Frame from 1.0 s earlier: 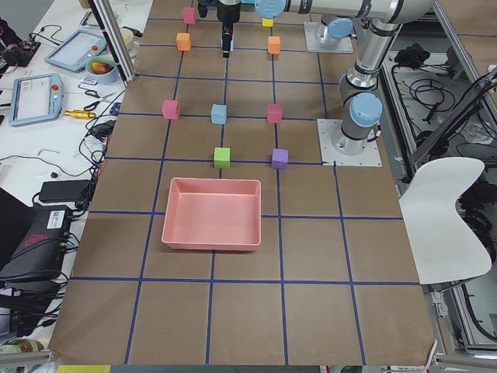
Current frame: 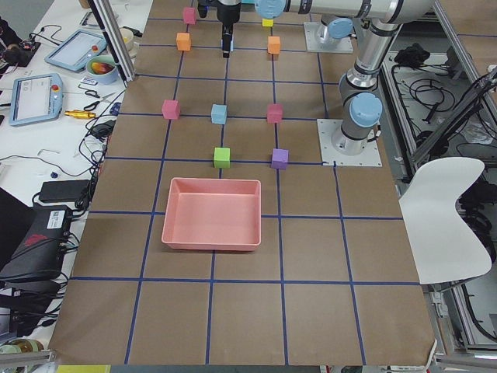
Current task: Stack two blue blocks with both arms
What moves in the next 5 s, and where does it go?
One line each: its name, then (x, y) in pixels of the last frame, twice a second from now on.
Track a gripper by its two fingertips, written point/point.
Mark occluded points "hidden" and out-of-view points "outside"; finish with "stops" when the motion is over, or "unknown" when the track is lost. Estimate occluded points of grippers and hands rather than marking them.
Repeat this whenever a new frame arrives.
left gripper: (226, 58)/(226, 51) (226, 58)/(226, 52) (226, 58)/(226, 52) (227, 60)/(227, 54) (227, 70)/(227, 64) (223, 90)/(223, 83) (220, 110)/(220, 103) (219, 115)/(219, 108) (217, 119)/(218, 111) stops
right gripper: outside outside outside outside outside outside (224, 44)/(224, 37) (229, 43)/(229, 36) (233, 43)/(233, 36) (242, 52)/(242, 45) (252, 62)/(252, 55)

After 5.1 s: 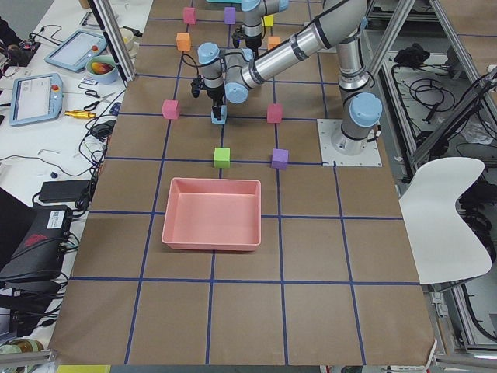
light blue block: (219, 114) (218, 114) (219, 110) (221, 102) (231, 88) (244, 71) (254, 63) (257, 63) (259, 66) stops
left gripper: (218, 120)/(219, 112) (218, 119)/(218, 111) (219, 113)/(219, 106) (221, 106)/(221, 99) (231, 91)/(231, 84) (245, 74)/(245, 67) (255, 67)/(255, 60) (257, 67)/(257, 60) (260, 69)/(260, 62) (258, 69)/(258, 62) (253, 64)/(253, 57)

